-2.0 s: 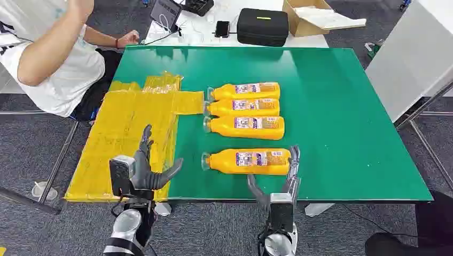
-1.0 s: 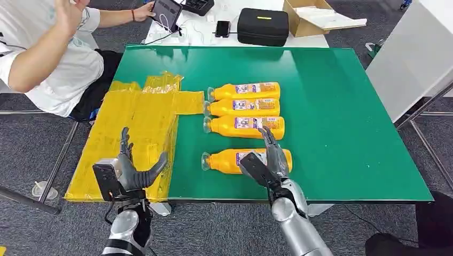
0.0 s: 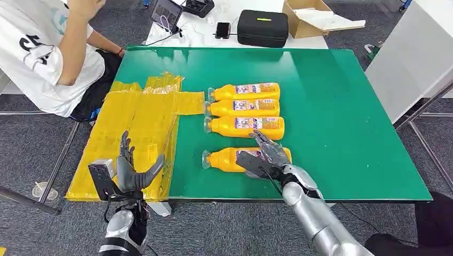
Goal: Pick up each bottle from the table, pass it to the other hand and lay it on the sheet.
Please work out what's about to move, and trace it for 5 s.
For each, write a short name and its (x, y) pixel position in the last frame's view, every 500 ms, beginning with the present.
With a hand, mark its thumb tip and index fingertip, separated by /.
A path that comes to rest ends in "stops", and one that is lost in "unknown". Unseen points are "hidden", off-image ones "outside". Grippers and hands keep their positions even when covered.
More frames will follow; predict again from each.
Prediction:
orange detergent bottle: (248, 160) (249, 158) (250, 153) (249, 144) (247, 124) (251, 138) (218, 149) (205, 158) (196, 163) (189, 164) (185, 164)
left robot hand: (162, 156)/(127, 131) (161, 156)/(125, 132) (165, 157)/(130, 134) (166, 153)/(133, 131) (168, 146)/(138, 125) (185, 153)/(166, 119) (201, 165)/(180, 129) (208, 174)/(191, 136) (206, 173)/(195, 137) (200, 170)/(192, 143) (198, 168)/(190, 145)
right robot hand: (247, 173)/(252, 132) (251, 172)/(253, 132) (256, 168)/(252, 141) (254, 161)/(257, 133) (251, 149)/(267, 118) (249, 159)/(268, 132) (221, 172)/(236, 143) (210, 182)/(220, 151) (203, 187)/(212, 155) (196, 187)/(206, 155) (192, 190)/(201, 153)
human hand on the left: (103, 1)/(98, 0) outside outside outside outside outside outside outside (94, 27)/(98, 30) (92, 29)/(97, 32) (90, 29)/(96, 33)

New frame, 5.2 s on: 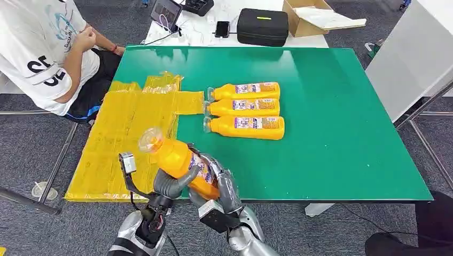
orange detergent bottle: (184, 165) (146, 144) (126, 130) (142, 132) (135, 138) (132, 144) (134, 145) (135, 132) (136, 120) (140, 100) (143, 81)
orange detergent bottle: (246, 127) (246, 127) (246, 127) (246, 127) (246, 127) (246, 127) (254, 139) (254, 147) (254, 155) stops
left robot hand: (197, 167)/(190, 145) (166, 141)/(145, 126) (147, 130)/(122, 116) (150, 144)/(156, 117) (148, 150)/(150, 123) (150, 154)/(148, 127) (154, 163)/(152, 128) (139, 152)/(125, 124) (123, 141)/(97, 121) (116, 135)/(81, 118) (126, 134)/(87, 116)
right robot hand: (191, 191)/(199, 152) (206, 186)/(226, 136) (239, 176)/(243, 123) (233, 175)/(229, 120) (229, 176)/(224, 125) (226, 178)/(218, 129) (222, 176)/(217, 129) (233, 173)/(234, 129) (244, 170)/(251, 128) (253, 168)/(261, 129) (258, 167)/(259, 133)
human hand on the left: (90, 28)/(96, 33) (90, 30)/(96, 34) (90, 30)/(96, 35) (90, 30)/(96, 34) (136, 59)/(142, 66) (213, 111)/(220, 122) (219, 132)/(220, 149) (178, 121)/(181, 133) (138, 110)/(142, 118) (119, 90)/(125, 95) (136, 54)/(143, 55)

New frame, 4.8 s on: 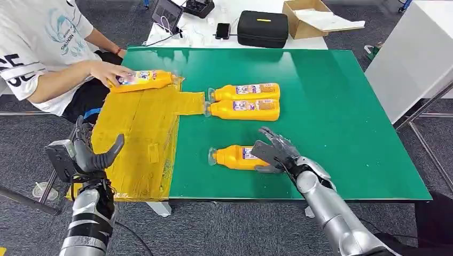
orange detergent bottle: (255, 158) (256, 153) (256, 153) (252, 135) (253, 124) (235, 137) (192, 153) (179, 158) (178, 161) (173, 150) (139, 122)
left robot hand: (121, 135)/(81, 117) (132, 133)/(96, 114) (137, 135)/(103, 117) (145, 138)/(114, 119) (163, 147)/(143, 120) (191, 164)/(180, 126) (202, 172)/(190, 135) (196, 170)/(192, 135) (193, 168)/(187, 145) (191, 155)/(180, 135) (159, 125)/(133, 109)
right robot hand: (256, 168)/(260, 129) (260, 165)/(257, 139) (260, 164)/(258, 139) (257, 154)/(264, 127) (255, 149)/(271, 122) (237, 163)/(252, 135) (201, 182)/(211, 149) (188, 185)/(197, 152) (185, 188)/(192, 151) (181, 193)/(197, 147) (213, 177)/(226, 128)
human hand on the left: (127, 69)/(135, 75) (149, 30)/(155, 25) (153, 32)/(160, 27) stops
human hand on the right: (125, 50)/(127, 54) (126, 52)/(128, 54) outside outside (154, 10)/(157, 1) (151, 8)/(156, 1) outside outside outside outside outside

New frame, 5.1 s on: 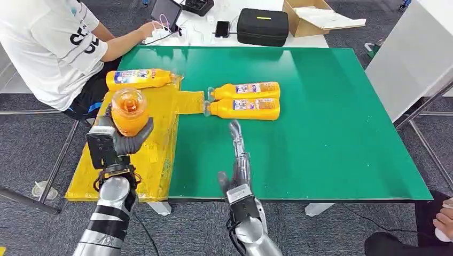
orange detergent bottle: (131, 116) (130, 127) (129, 138) (127, 145) (128, 149) (128, 151) (128, 151) (128, 151) (132, 129) (137, 98) (139, 97)
orange detergent bottle: (243, 109) (243, 109) (243, 109) (243, 109) (243, 109) (243, 109) (243, 109) (243, 109) (243, 109) (244, 113) (250, 134)
left robot hand: (151, 119)/(122, 103) (146, 133)/(131, 113) (140, 148)/(140, 123) (138, 158)/(139, 131) (151, 163)/(149, 127) (120, 135)/(102, 117) (76, 109)/(42, 106) (105, 125)/(70, 119) (135, 153)/(97, 136) (151, 169)/(111, 144) (154, 170)/(115, 144)
right robot hand: (221, 173)/(233, 123) (225, 174)/(231, 121) (230, 174)/(228, 120) (228, 174)/(222, 122) (220, 172)/(217, 125) (197, 178)/(216, 129) (195, 178)/(225, 132) (226, 170)/(266, 134) (255, 170)/(301, 142) (266, 175)/(312, 151) (262, 178)/(305, 153)
human hand on the left: (154, 30)/(162, 25) (154, 30)/(162, 25) (154, 30)/(162, 25) (154, 30)/(162, 25) (148, 31)/(154, 25) (113, 43)/(117, 48) (104, 57)/(108, 63) (99, 75)/(105, 81) (117, 86)/(125, 97) (155, 89)/(165, 104) (222, 132)/(226, 142)
human hand on the right: outside outside outside outside outside outside (147, 24)/(149, 23) (155, 9)/(155, 1) (145, 6)/(148, 2) (136, 3)/(140, 2) (144, 11)/(148, 7)

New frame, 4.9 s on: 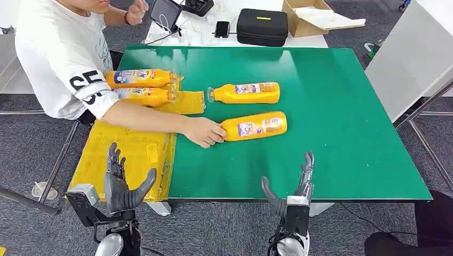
orange detergent bottle: (248, 127) (256, 163) (253, 162) (254, 162) (262, 161) (272, 159) (272, 156) (254, 127) (239, 134) (222, 144) (204, 151)
left robot hand: (154, 170)/(115, 144) (156, 170)/(117, 144) (159, 168)/(122, 141) (163, 169)/(128, 141) (168, 170)/(135, 142) (170, 170)/(139, 144) (170, 170)/(141, 145) (172, 171)/(145, 144) (187, 163)/(167, 124) (198, 164)/(182, 122) (206, 167)/(194, 125)
right robot hand: (264, 178)/(308, 153) (253, 181)/(294, 152) (247, 173)/(270, 137) (252, 170)/(260, 131) (267, 172)/(265, 135) (280, 174)/(273, 141) (279, 171)/(276, 141) (258, 149)/(268, 116) (236, 159)/(255, 127) (221, 171)/(238, 137) (207, 181)/(220, 145)
human hand on the left: (222, 127)/(226, 136) (222, 149)/(228, 162) (132, 87)/(145, 97) (131, 77)/(148, 90) (122, 73)/(136, 87) (113, 59)/(123, 72) (101, 24)/(105, 31) outside outside outside (64, 18)/(78, 17)
human hand on the right: (144, 9)/(148, 5) (145, 17)/(149, 13) (133, 14)/(136, 15) (151, 7)/(154, 1) (156, 11)/(158, 3) (148, 16)/(151, 13) (127, 43)/(130, 46) (124, 47)/(127, 51) stops

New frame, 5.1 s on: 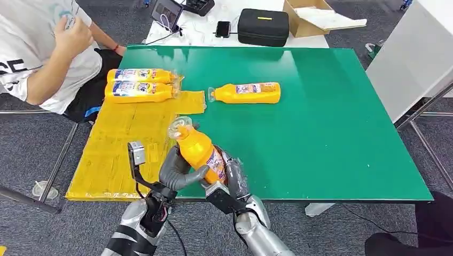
orange detergent bottle: (200, 152) (193, 159) (193, 160) (185, 164) (151, 136) (116, 107) (121, 120) (127, 132) (132, 145) (134, 145) (131, 149)
orange detergent bottle: (246, 93) (246, 93) (265, 144) (264, 158) stops
left robot hand: (207, 168)/(196, 126) (210, 165)/(195, 127) (211, 165)/(204, 136) (197, 168)/(193, 144) (167, 138)/(149, 119) (137, 107)/(106, 94) (141, 125)/(123, 107) (144, 142)/(140, 120) (147, 160)/(156, 132) (158, 159)/(155, 126) (155, 147)/(145, 123)
right robot hand: (204, 183)/(216, 146) (193, 188)/(209, 155) (192, 189)/(210, 158) (188, 191)/(202, 157) (201, 172)/(213, 134) (214, 153)/(224, 111) (212, 154)/(218, 110) (211, 156)/(213, 109) (210, 158)/(207, 108) (226, 143)/(230, 106) (252, 124)/(265, 100)
human hand on the left: (64, 18)/(78, 17) (222, 74)/(235, 82) (249, 134)/(253, 151) (248, 148)/(248, 161) (160, 86)/(165, 90) (71, 23)/(81, 19) (74, 25)/(83, 23) (76, 27)/(84, 27) (78, 28)/(86, 30) (82, 30)/(91, 32) (83, 31)/(91, 33)
human hand on the right: (124, 47)/(127, 51) outside outside outside outside (124, 47)/(127, 51) (134, 36)/(136, 35) (145, 24)/(146, 19) (155, 13)/(156, 3) (156, 5)/(155, 1) (152, 5)/(154, 0)

